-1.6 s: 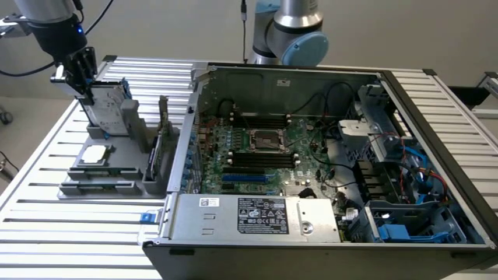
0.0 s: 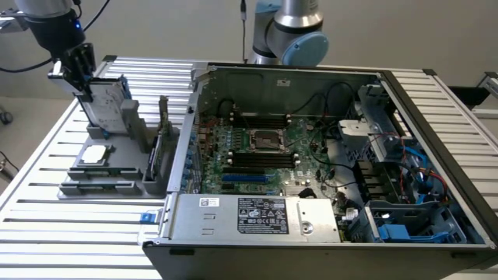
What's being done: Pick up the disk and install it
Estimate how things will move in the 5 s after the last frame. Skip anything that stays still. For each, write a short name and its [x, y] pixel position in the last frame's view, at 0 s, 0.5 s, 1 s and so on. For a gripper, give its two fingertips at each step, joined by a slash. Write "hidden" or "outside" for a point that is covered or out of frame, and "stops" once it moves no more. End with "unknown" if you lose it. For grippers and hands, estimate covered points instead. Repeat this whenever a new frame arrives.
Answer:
hard disk in blue caddy: [108, 109] [104, 100] [101, 91] [97, 82] [94, 73] [92, 63] [90, 53] [97, 47] [107, 42] [116, 37] [126, 33]
gripper: [94, 97]/[91, 104] [91, 91]/[87, 97] [87, 82]/[83, 89] [82, 73]/[78, 80] [77, 63]/[73, 70] [73, 53]/[68, 59] [72, 42]/[67, 48] [78, 33]/[73, 39] [87, 27]/[83, 33] [98, 22]/[94, 28] [109, 18]/[105, 24]

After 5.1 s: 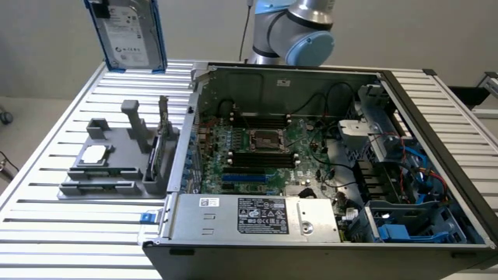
hard disk in blue caddy: [128, 32] [140, 31] [152, 31] [163, 29] [174, 26] [187, 27] [200, 29] [213, 31] [227, 33] [239, 35] [252, 38]
gripper: [111, 18]/[107, 24] [123, 18]/[120, 24] [136, 19]/[133, 24] [147, 18]/[145, 24] [158, 12]/[156, 18] [170, 14]/[168, 19] [184, 15]/[182, 21] [197, 17]/[196, 23] [210, 20]/[210, 26] [222, 22]/[222, 29] [235, 25]/[235, 32]

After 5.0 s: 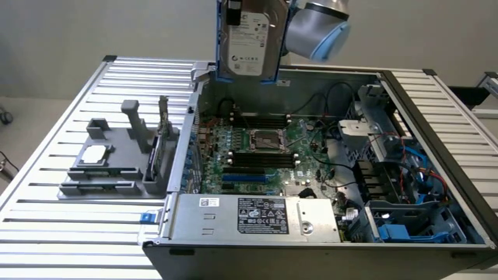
hard disk in blue caddy: [252, 38] [261, 42] [271, 45] [280, 49] [289, 53] [298, 58] [306, 62] [314, 67] [323, 72] [336, 77] [349, 82]
gripper: [235, 25]/[235, 32] [245, 29]/[246, 36] [252, 34]/[253, 41] [261, 39]/[262, 46] [271, 43]/[273, 51] [280, 48]/[282, 56] [286, 53]/[289, 62] [293, 58]/[296, 67] [301, 63]/[305, 72] [313, 67]/[317, 77] [327, 72]/[332, 82]

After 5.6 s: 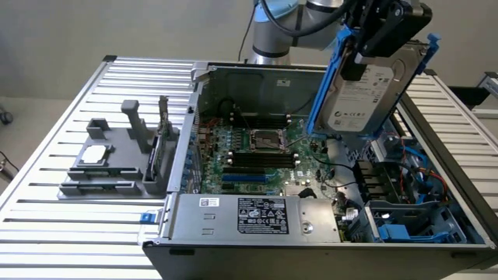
hard disk in blue caddy: [366, 89] [377, 94] [384, 99] [388, 101] [388, 101] [389, 101] [389, 101] [391, 102] [399, 105] [408, 112] [416, 119]
gripper: [343, 79]/[349, 89] [353, 85]/[359, 96] [361, 91]/[368, 103] [362, 92]/[369, 104] [362, 92]/[369, 104] [362, 92]/[369, 104] [362, 92]/[369, 104] [365, 93]/[372, 105] [371, 95]/[378, 108] [378, 103]/[386, 117] [384, 111]/[393, 125]

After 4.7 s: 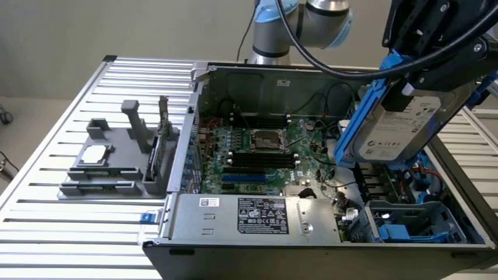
hard disk in blue caddy: [411, 115] [419, 121] [430, 127] [441, 131] [449, 137] [455, 145] [457, 152] [459, 157] [460, 161] [458, 165] [456, 169]
gripper: [380, 106]/[388, 120] [388, 114]/[397, 129] [398, 118]/[408, 134] [410, 122]/[421, 138] [420, 126]/[431, 143] [424, 134]/[436, 150] [427, 141]/[438, 157] [431, 145]/[442, 162] [431, 149]/[442, 166] [431, 153]/[442, 170] [430, 158]/[441, 175]

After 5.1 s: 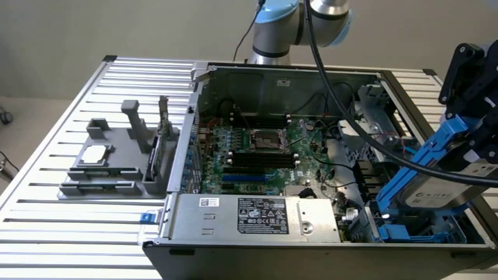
hard disk in blue caddy: [455, 170] [451, 175] [447, 179] [445, 182] [442, 184] [440, 186] [434, 192] [426, 201] [418, 209] [410, 217] [405, 222]
gripper: [430, 159]/[440, 176] [427, 163]/[436, 180] [425, 165]/[435, 182] [422, 168]/[432, 184] [420, 169]/[429, 186] [418, 171]/[427, 188] [415, 174]/[424, 190] [411, 176]/[419, 193] [408, 178]/[416, 194] [405, 176]/[415, 197] [402, 174]/[415, 200]

